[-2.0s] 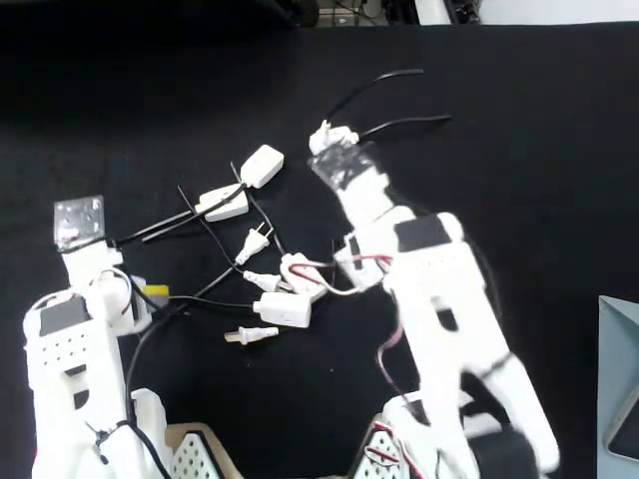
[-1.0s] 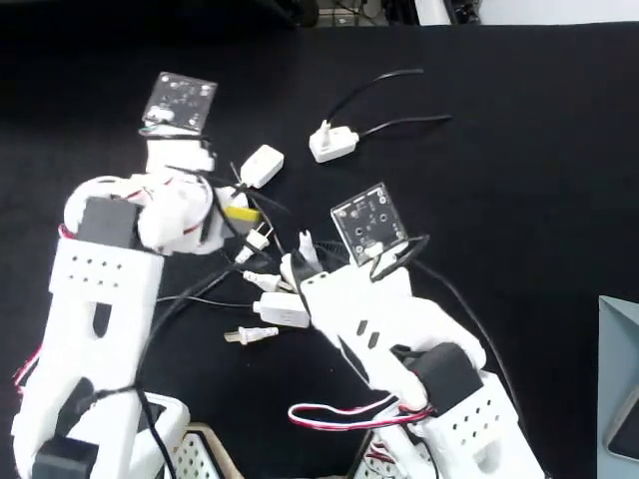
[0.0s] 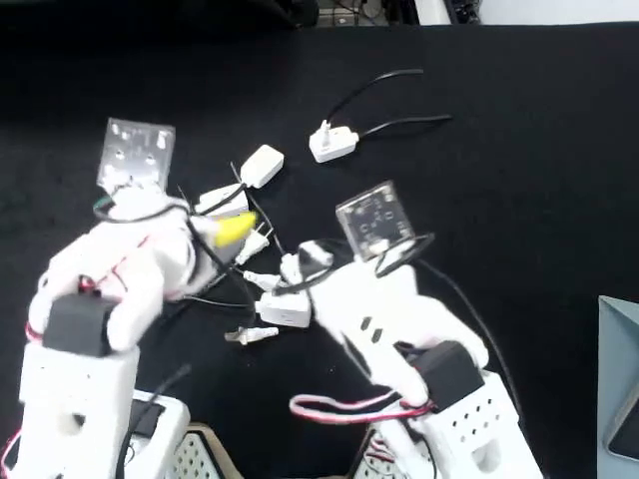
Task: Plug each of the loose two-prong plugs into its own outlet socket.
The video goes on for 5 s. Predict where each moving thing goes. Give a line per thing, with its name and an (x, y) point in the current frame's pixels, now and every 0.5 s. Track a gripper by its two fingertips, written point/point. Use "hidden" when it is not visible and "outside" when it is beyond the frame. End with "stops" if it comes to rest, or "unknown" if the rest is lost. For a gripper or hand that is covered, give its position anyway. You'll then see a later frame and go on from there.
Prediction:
white two-prong plug with black cord: (316, 254) (347, 246) (347, 247) (347, 251) (347, 251) (347, 251) (347, 251) (347, 251) (347, 251) (288, 256) hidden
white outlet socket with black cord: (262, 167) (262, 167) (262, 167) (260, 167) (257, 164) (212, 160) (178, 234) (181, 271) (175, 271) stops
left gripper: (256, 216)/(222, 228) (255, 185)/(229, 173) (269, 175)/(245, 159) (270, 173)/(247, 158) (271, 168)/(246, 156) (228, 160)/(201, 149) (193, 239)/(167, 227) (191, 282)/(168, 266) (198, 288)/(165, 267) (132, 268)/(102, 271) (121, 274)/(92, 281)
right gripper: (315, 264)/(327, 255) (345, 256)/(359, 249) (345, 257)/(359, 250) (345, 260)/(359, 253) (345, 260)/(359, 253) (345, 260)/(359, 253) (345, 260)/(359, 253) (345, 260)/(359, 253) (345, 260)/(359, 253) (287, 266)/(299, 256) (234, 263)/(245, 252)

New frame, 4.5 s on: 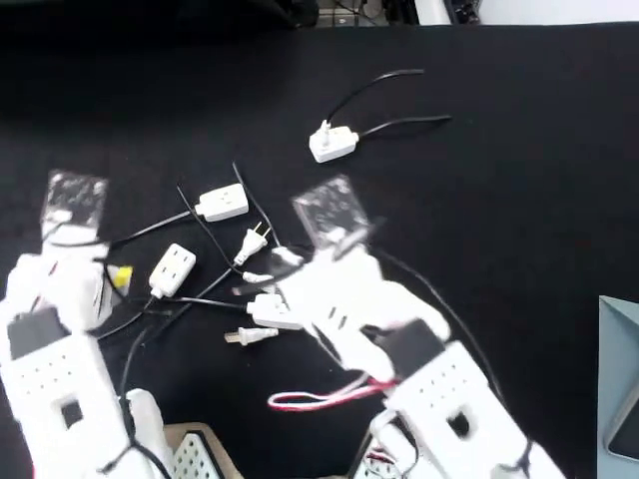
white two-prong plug with black cord: (288, 256) hidden hidden hidden hidden hidden hidden hidden (181, 253) stops
left gripper: (132, 268)/(102, 271) (121, 274)/(92, 281) (111, 280)/(82, 291) (111, 278)/(82, 291) (112, 276)/(82, 290) (112, 276)/(82, 290) (114, 277)/(83, 290) (118, 277)/(87, 290) (152, 287)/(119, 291) (186, 296)/(150, 291) (188, 291)/(157, 275)
right gripper: (287, 266)/(299, 256) (234, 263)/(245, 252) (182, 259)/(192, 249) (177, 261)/(187, 250) (173, 262)/(183, 251) (173, 262)/(184, 249) (172, 262)/(187, 247) (168, 258)/(188, 241) (216, 227)/(241, 210) (318, 209)/(346, 199) (370, 212)/(400, 208)

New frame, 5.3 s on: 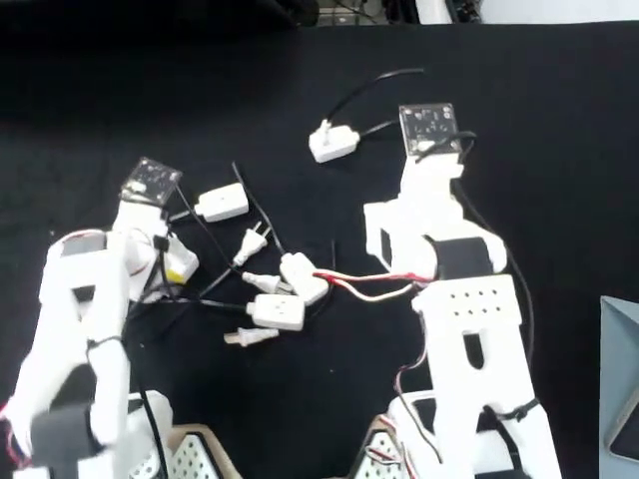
white two-prong plug with black cord: (179, 249) hidden hidden hidden (237, 122) stops
white outlet socket with black cord: (175, 268) (164, 251) (188, 195) (212, 149) (230, 143) stops
left gripper: (184, 280)/(158, 261) (175, 259)/(151, 246) (201, 202)/(177, 189) (228, 153)/(202, 141) (249, 140)/(216, 131) (225, 140)/(195, 131) (160, 155)/(130, 155) (135, 184)/(105, 187) (128, 218)/(100, 223) (122, 252)/(95, 259) (122, 252)/(95, 259)
right gripper: (374, 214)/(404, 210) (374, 217)/(404, 213) (373, 219)/(403, 214) (372, 221)/(402, 216) (370, 223)/(400, 217) (354, 235)/(383, 227) (304, 259)/(329, 245) (279, 272)/(301, 256) (267, 280)/(285, 265) (255, 288)/(270, 273) (253, 284)/(265, 272)

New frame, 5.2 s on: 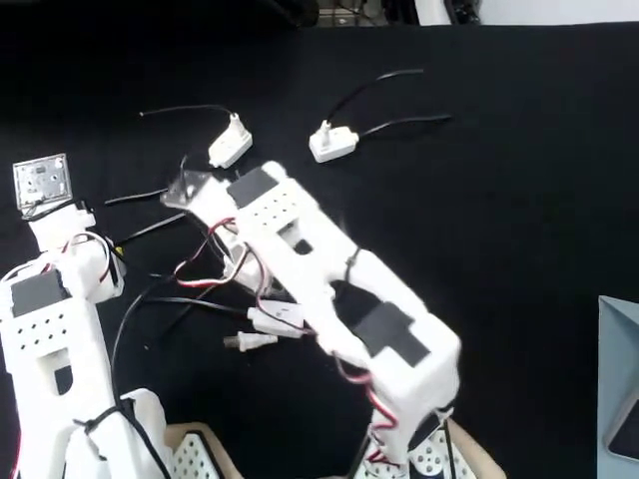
white two-prong plug with black cord: hidden (243, 225) (231, 251) (239, 254) (246, 259) (256, 257) (269, 249) (305, 230) (315, 227) stops
left gripper: (122, 252)/(95, 259) (127, 244)/(99, 251) (193, 234)/(162, 237) (219, 233)/(188, 234) (231, 230)/(200, 231) (223, 226)/(191, 229) (208, 224)/(176, 227) (214, 220)/(183, 220) (233, 213)/(207, 200) (242, 204)/(216, 190) (236, 207)/(209, 196)
right gripper: (253, 282)/(264, 271) (242, 234)/(253, 224) (232, 261)/(243, 251) (237, 264)/(249, 254) (241, 267)/(253, 257) (250, 264)/(263, 255) (263, 257)/(276, 248) (299, 237)/(313, 229) (308, 234)/(322, 227) stops

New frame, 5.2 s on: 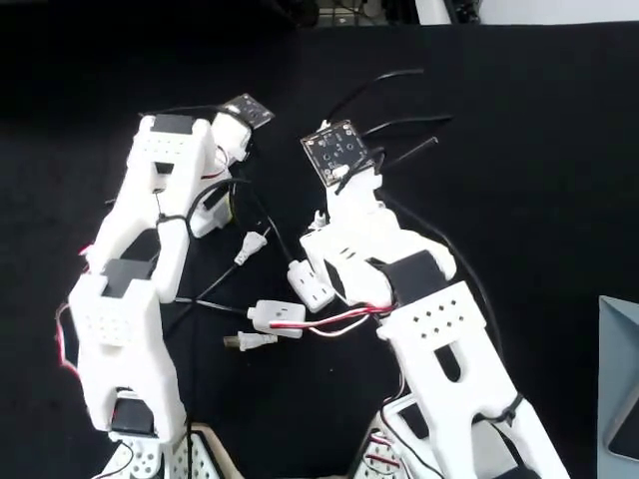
white two-prong plug with black cord: hidden hidden hidden (236, 125) (236, 125) (236, 125) (236, 125) (236, 125) (236, 124) (238, 124) (252, 139)
white outlet socket with black cord: (211, 216) (212, 227) (213, 238) (214, 249) (216, 250) (203, 230) (181, 213) (170, 209) (164, 209) (160, 209) (177, 234)
left gripper: (232, 212)/(205, 202) (231, 227)/(205, 214) (230, 242)/(205, 227) (229, 257)/(205, 239) (231, 260)/(207, 240) (224, 242)/(194, 222) (197, 230)/(168, 212) (194, 217)/(158, 205) (192, 207)/(153, 201) (179, 205)/(149, 199) (199, 233)/(167, 221)

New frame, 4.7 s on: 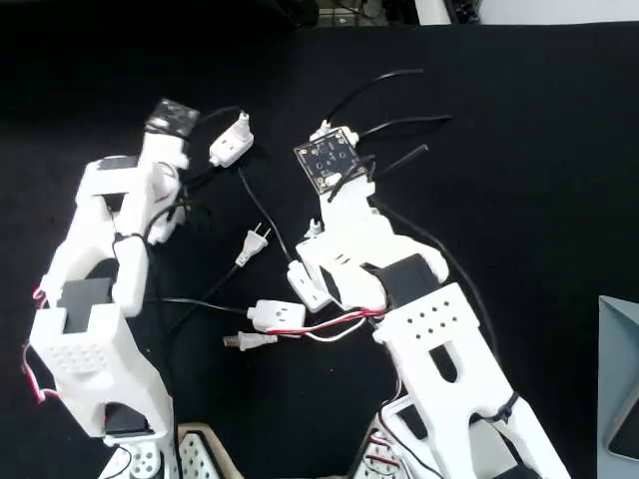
white two-prong plug with black cord: (243, 124) (259, 150) (269, 166) hidden (269, 166) stops
white outlet socket with black cord: (232, 146) (239, 152) (244, 156) stops
white two-prong plug with black cord: (313, 233) (313, 233) (308, 231) (257, 237) hidden hidden hidden hidden hidden hidden (205, 256)
white outlet socket with black cord: (166, 215) (184, 248) (195, 267) (195, 267) (195, 267) (195, 267) (194, 268) (194, 270) (194, 271) (196, 274) (200, 276)
left gripper: (184, 213)/(155, 204) (210, 247)/(175, 233) (211, 254)/(175, 242) (150, 239)/(115, 243) (131, 254)/(98, 264) (124, 260)/(92, 272) (124, 261)/(92, 273) (124, 262)/(92, 274) (125, 262)/(93, 274) (140, 262)/(107, 271) (160, 262)/(125, 267)
right gripper: (307, 241)/(321, 233) (307, 241)/(321, 233) (301, 239)/(315, 232) (253, 247)/(266, 238) (215, 250)/(226, 241) (193, 253)/(203, 243) (189, 257)/(200, 246) (190, 260)/(201, 249) (191, 264)/(202, 253) (196, 264)/(207, 253) (202, 263)/(213, 252)

